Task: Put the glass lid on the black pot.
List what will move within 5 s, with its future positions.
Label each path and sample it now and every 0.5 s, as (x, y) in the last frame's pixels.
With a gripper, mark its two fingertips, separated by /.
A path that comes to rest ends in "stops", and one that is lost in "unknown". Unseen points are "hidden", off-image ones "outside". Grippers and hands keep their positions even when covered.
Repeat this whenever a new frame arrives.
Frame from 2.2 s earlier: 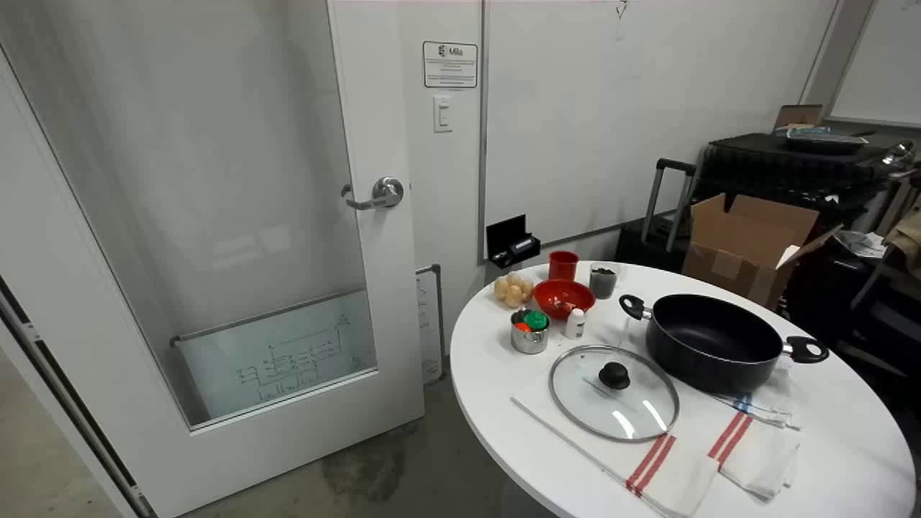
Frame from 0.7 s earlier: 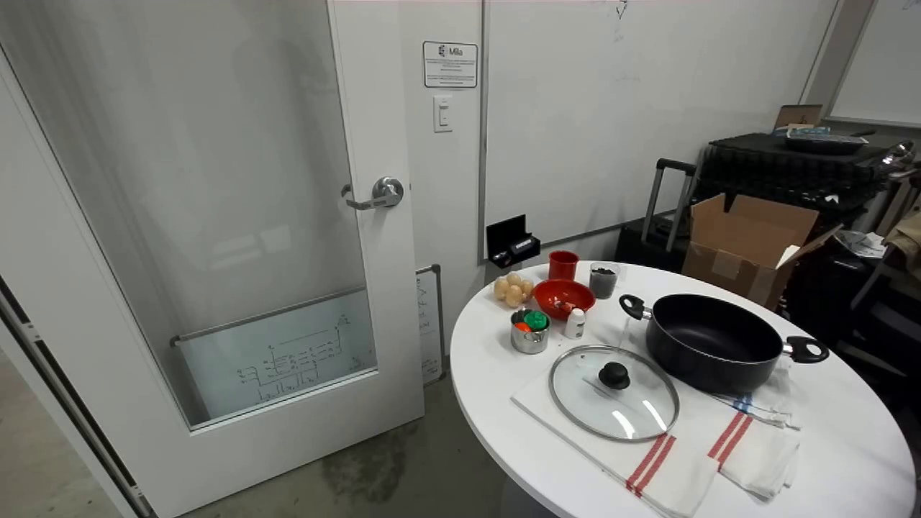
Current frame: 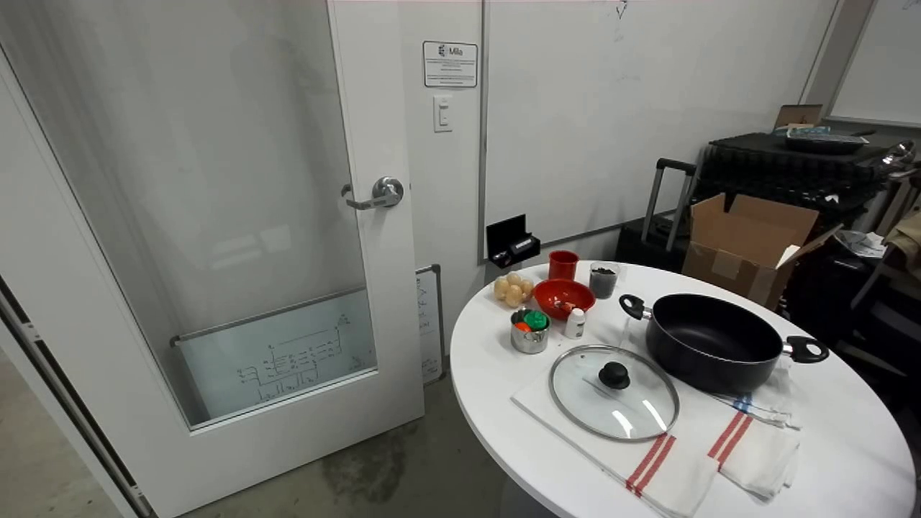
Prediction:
gripper: outside (894, 151)/(895, 176) (798, 210)/(804, 236) (733, 253)/(739, 279) (692, 291)/(696, 317) (670, 324)/(675, 353) (654, 345)/(657, 375) (639, 350)/(639, 379) (627, 353)/(625, 381) (623, 361)/(620, 389) (618, 366)/(616, 389)

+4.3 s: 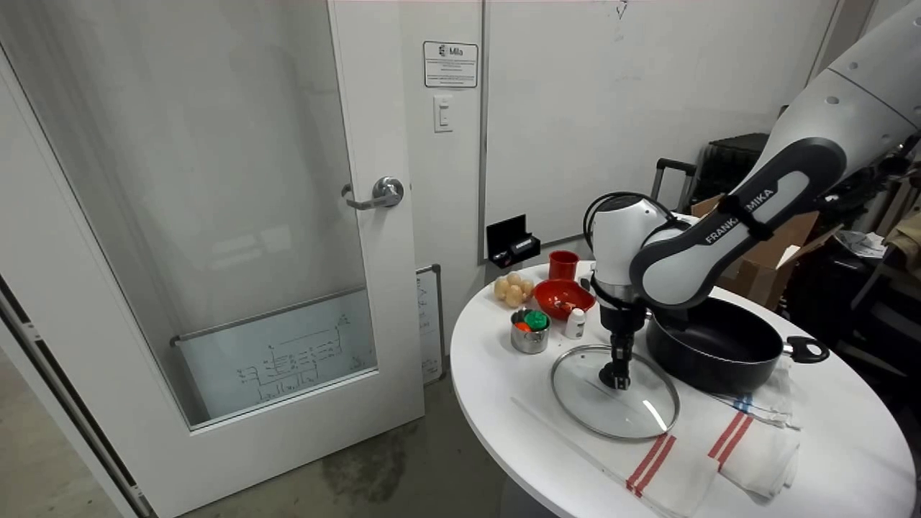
glass lid with black knob: (614, 391) (614, 391) (614, 391) (606, 390) (604, 373) (633, 321) (661, 311) (688, 304) (715, 299) (731, 304) (736, 310)
gripper: (624, 359)/(622, 388) (619, 362)/(616, 390) (616, 369)/(615, 383) (608, 368)/(607, 383) (605, 348)/(606, 363) (632, 297)/(634, 311) (676, 268)/(674, 279) (702, 273)/(696, 281) (720, 280)/(711, 287) (738, 286)/(727, 293) (744, 292)/(732, 299)

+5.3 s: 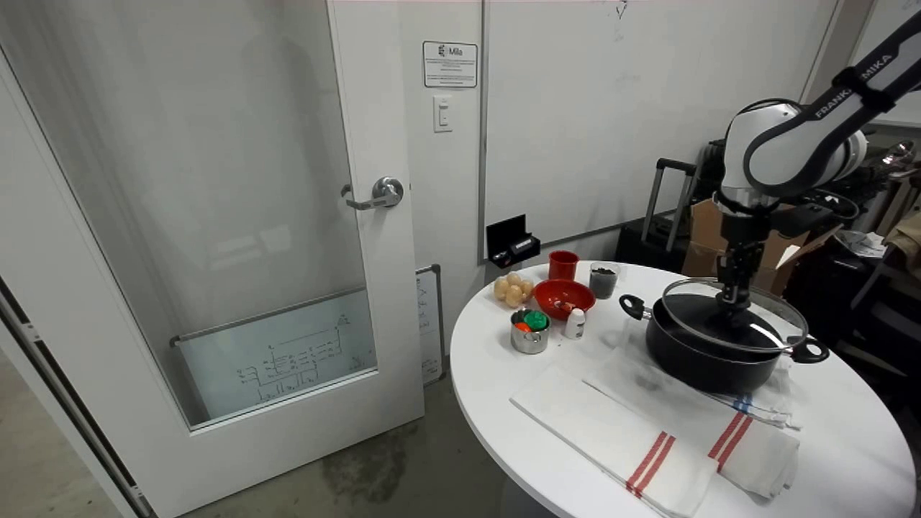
glass lid with black knob: (735, 314) (729, 315) (725, 317) (720, 320) stops
gripper: (741, 295)/(730, 302) (736, 296)/(724, 303) (731, 300)/(719, 307) (727, 304)/(715, 311) (725, 304)/(713, 311) (724, 306)/(713, 313) (725, 307)/(714, 313) (729, 308)/(716, 313) (727, 309)/(715, 314) (728, 309)/(714, 314) (722, 296)/(700, 305)

